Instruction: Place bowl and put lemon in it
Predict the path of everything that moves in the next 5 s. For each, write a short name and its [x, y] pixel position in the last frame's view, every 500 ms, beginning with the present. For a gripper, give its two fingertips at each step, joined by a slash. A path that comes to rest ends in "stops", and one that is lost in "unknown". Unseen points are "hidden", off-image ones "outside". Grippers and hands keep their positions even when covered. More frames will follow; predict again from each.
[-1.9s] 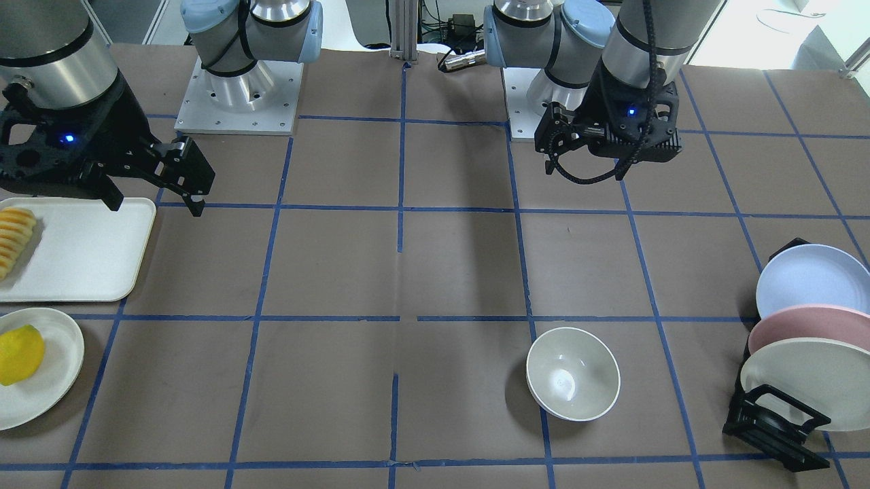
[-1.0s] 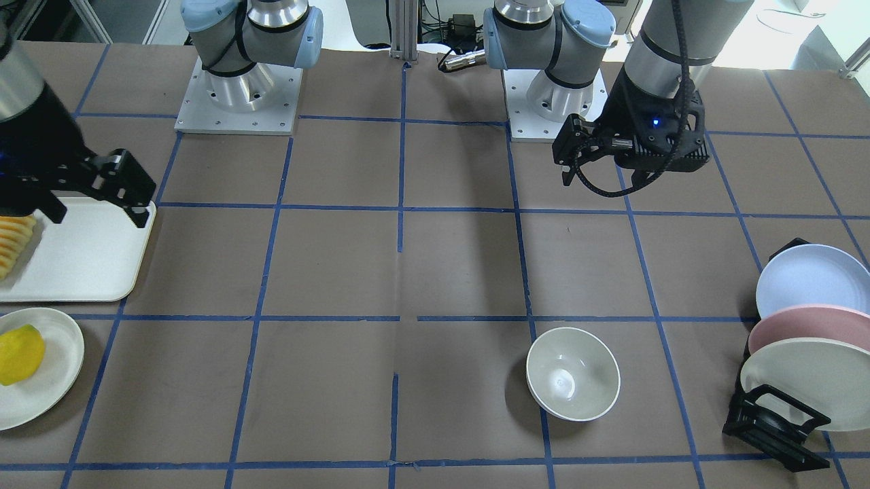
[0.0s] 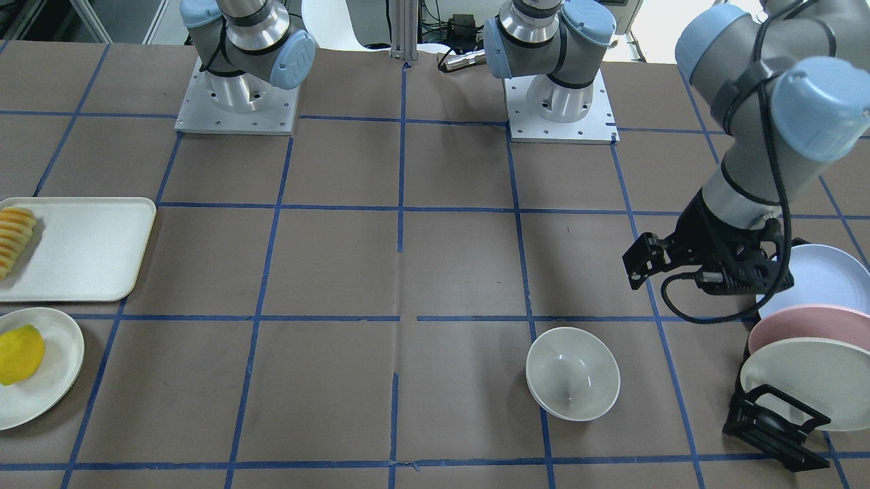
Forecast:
white bowl: [572, 374] [572, 374] [572, 374] [572, 374] [544, 374] [515, 374] [446, 348] [411, 329] stops
yellow lemon: [18, 355] [18, 355] [18, 355] [18, 355] hidden hidden hidden [34, 205] [119, 203] [210, 217] hidden
robot's left gripper: [694, 282]/[634, 283] [681, 344]/[626, 347] [658, 370]/[606, 372] [628, 381]/[597, 381] [612, 386]/[612, 386] [570, 381]/[570, 381] [481, 350]/[481, 350] [450, 332]/[450, 332] [446, 330]/[446, 330] [463, 326]/[434, 325] [528, 298]/[470, 297]
robot's right gripper: outside [0, 337]/outside [30, 361]/outside [39, 360]/outside [32, 362]/outside outside outside [46, 222]/[1, 220] [153, 216]/[108, 210] [248, 224]/[204, 219] [310, 250]/[266, 249]

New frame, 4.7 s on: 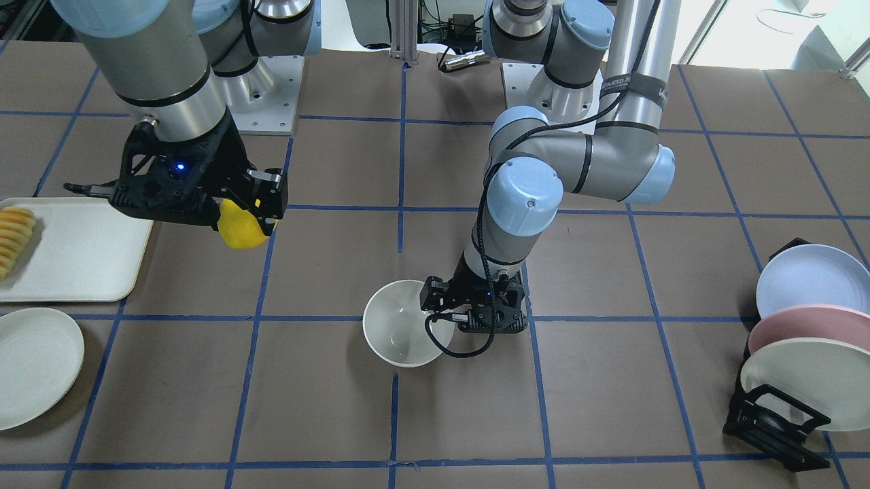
yellow lemon: [242, 221] hidden hidden [415, 327] stops
robot's left gripper: [482, 319]/[437, 319] [560, 279]/[498, 279] [599, 210]/[531, 207] [601, 179]/[534, 175] [601, 172]/[535, 169] [603, 167]/[537, 163] [602, 162]/[536, 158] [603, 156]/[538, 152] [630, 160]/[566, 160] [632, 164]/[568, 163] [630, 172]/[567, 171]
robot's right gripper: [269, 230]/[224, 225] [350, 271]/[308, 272] [418, 315]/[383, 319] [435, 322]/[403, 327] [438, 325]/[399, 332] [429, 295]/[372, 304] [339, 210]/[271, 212] [270, 172]/[200, 172] [256, 173]/[184, 173] stops

